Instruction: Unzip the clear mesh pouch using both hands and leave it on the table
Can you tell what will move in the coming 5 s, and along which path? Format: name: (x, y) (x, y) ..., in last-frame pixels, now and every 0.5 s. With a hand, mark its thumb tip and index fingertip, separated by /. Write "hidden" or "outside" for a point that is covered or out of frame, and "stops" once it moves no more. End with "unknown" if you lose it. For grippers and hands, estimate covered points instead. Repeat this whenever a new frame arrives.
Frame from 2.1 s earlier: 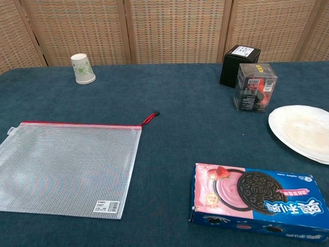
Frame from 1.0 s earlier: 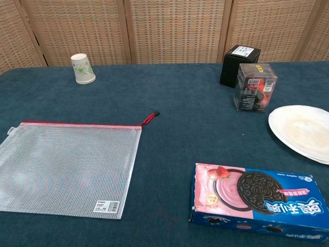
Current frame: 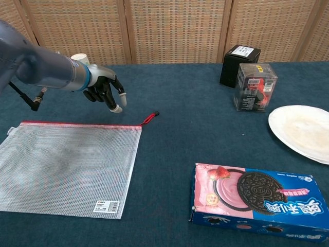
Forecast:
clear mesh pouch with red zipper: (65, 166) (65, 166) (65, 166) (65, 166) (65, 166) (65, 166) (70, 164) (81, 157) (102, 143) (116, 137) (122, 136)
left robot hand: (120, 111)/(125, 104) (140, 115)/(143, 111) (147, 119)/(150, 114) (151, 120)/(154, 116) (152, 122)/(154, 118) (154, 123)/(155, 119) (156, 112)/(158, 109) (151, 83)/(153, 80) (161, 54)/(163, 50) (171, 43)/(172, 39) (175, 40)/(177, 37)
right robot hand: outside outside outside outside outside outside outside outside (313, 64)/(300, 52) (232, 89)/(222, 75) (198, 90)/(196, 81)

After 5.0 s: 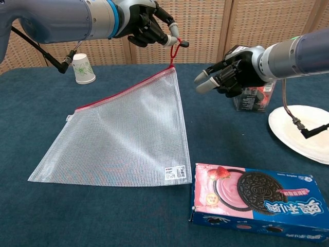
clear mesh pouch with red zipper: (122, 136) (123, 136) (127, 132) (130, 129) (135, 126) (141, 122) (144, 117) (149, 110) (158, 106) (165, 96) (173, 77)
left robot hand: (175, 40)/(177, 37) (180, 42)/(181, 38) (181, 35)/(182, 32) (181, 35)/(183, 32) (182, 35)/(184, 32) (175, 36)/(176, 32) (168, 37)/(169, 33) (159, 37)/(160, 33) (152, 40)/(154, 36) (142, 39)/(143, 35) (124, 36)/(125, 32)
right robot hand: (198, 90)/(196, 81) (185, 83)/(187, 75) (172, 79)/(178, 72) (174, 75)/(177, 71) (178, 71)/(180, 69) (182, 68)/(185, 66) (183, 61)/(185, 59) (184, 51)/(186, 49) (184, 41)/(186, 39) (189, 24)/(191, 23) (204, 8)/(207, 7)

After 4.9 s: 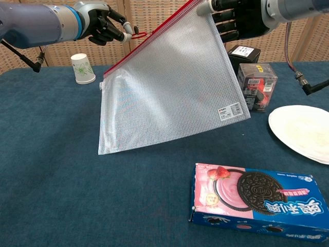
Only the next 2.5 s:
clear mesh pouch with red zipper: (171, 81) (184, 59) (197, 47) (205, 60) (208, 102) (208, 102)
left robot hand: (130, 37)/(131, 33) (98, 33)/(99, 29) (87, 31)/(88, 27) (93, 40)/(92, 17) (80, 27)/(76, 0) outside
right robot hand: (198, 10)/(201, 9) (227, 0)/(230, 0) (250, 0)/(252, 0) (258, 2)/(260, 0) (273, 10)/(275, 0) outside

